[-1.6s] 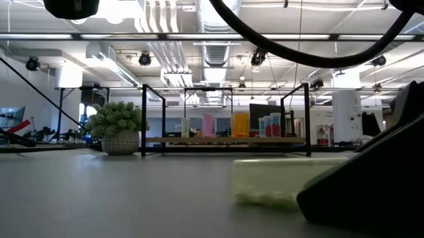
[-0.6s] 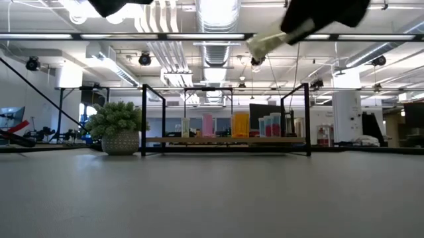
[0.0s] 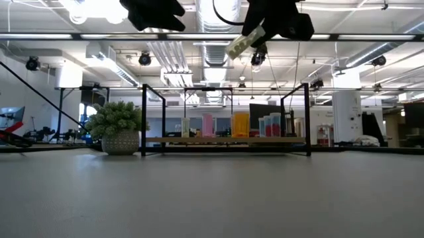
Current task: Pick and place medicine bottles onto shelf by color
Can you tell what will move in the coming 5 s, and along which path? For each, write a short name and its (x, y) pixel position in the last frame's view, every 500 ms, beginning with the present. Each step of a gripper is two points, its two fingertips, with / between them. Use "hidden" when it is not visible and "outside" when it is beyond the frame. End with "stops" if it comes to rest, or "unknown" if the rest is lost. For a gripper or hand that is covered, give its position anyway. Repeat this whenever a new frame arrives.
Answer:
pale yellow pill bottle: (245, 42) (245, 28) (245, 13) (243, 5) (243, 9) hidden hidden hidden hidden hidden hidden
robot's left gripper: (182, 27)/(181, 13) (212, 32)/(214, 21) (231, 23)/(239, 12) (237, 18)/(245, 6) (237, 19)/(243, 11) (238, 18)/(241, 13) (240, 12)/(243, 6) outside outside outside outside
robot's right gripper: (246, 38)/(252, 46) (247, 20)/(252, 26) (253, 13)/(257, 20) (246, 8)/(249, 15) (247, 8)/(250, 15) (247, 7)/(250, 14) outside outside outside (270, 9)/(274, 18) outside

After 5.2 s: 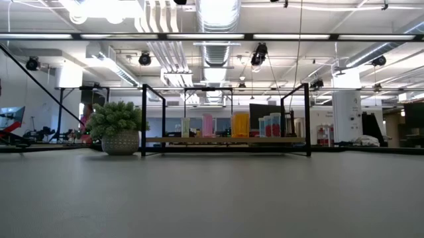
robot's right gripper: outside outside outside outside outside outside outside outside outside outside outside/(250, 4)

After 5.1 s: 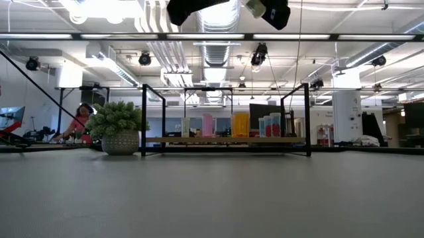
pale yellow pill bottle: (250, 3) (240, 3) (231, 7) (230, 8) (232, 8) (223, 29) (211, 56) (201, 81) (199, 98) (200, 103) (194, 109)
robot's left gripper: outside (228, 0)/outside (227, 4)/outside (226, 6)/outside (228, 2)/outside (228, 1)/outside (214, 43)/(218, 39) (197, 76)/(201, 74) (192, 89)/(197, 87) (205, 95)/(207, 94) (195, 102)/(195, 103)
robot's right gripper: outside/(247, 5) outside/(238, 6) (229, 5)/(228, 11) (229, 1)/(228, 7) (231, 4)/(230, 10) (241, 5)/(239, 16) outside outside outside outside outside/(300, 1)

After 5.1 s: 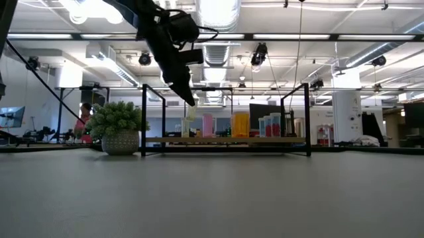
pale yellow pill bottle: (192, 110) (191, 113) (188, 121) (187, 125) (186, 126) (185, 127) (185, 127) (184, 126) (184, 126) (183, 125) (181, 123)
robot's left gripper: (193, 103)/(193, 104) (194, 108)/(194, 108) (190, 114)/(190, 115) (187, 121)/(187, 121) (189, 119)/(189, 120) (188, 121)/(187, 121) (187, 121)/(186, 122) (183, 122)/(184, 122) (181, 124)/(181, 124) (184, 116)/(184, 117) (183, 117)/(183, 117)

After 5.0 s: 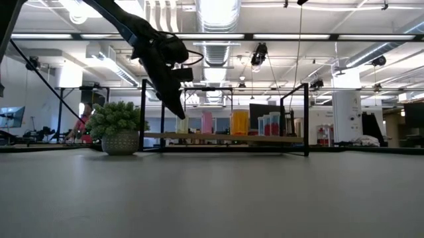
robot's left gripper: (183, 117)/(183, 117) (185, 117)/(185, 117) (192, 105)/(193, 105) (202, 75)/(204, 73) (226, 42)/(229, 34) (237, 13)/outside outside outside (231, 3)/outside (219, 21)/(225, 6) (217, 24)/(222, 9)
robot's right gripper: outside/(298, 5) outside/(298, 5) outside/(298, 5) outside/(298, 5) outside/(298, 5) outside outside outside outside outside outside

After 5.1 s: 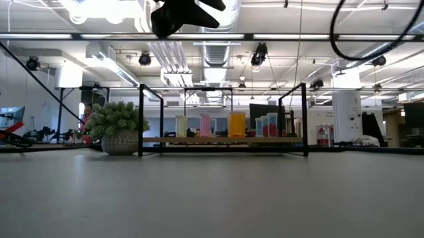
pale yellow pill bottle: hidden hidden hidden hidden hidden (330, 29) (272, 17) (262, 10) (252, 3) stops
robot's left gripper: (217, 22)/(221, 8) (216, 22)/(221, 8) (214, 25)/(219, 12) (215, 25)/(219, 12) (215, 25)/(219, 12) (220, 17)/(223, 4) outside (238, 0)/outside outside outside outside
robot's right gripper: outside outside outside outside outside (319, 35)/(321, 42) (273, 26)/(274, 31) (255, 9)/(255, 13) (252, 8)/(252, 11) (250, 5)/(250, 8) (250, 5)/(250, 8)

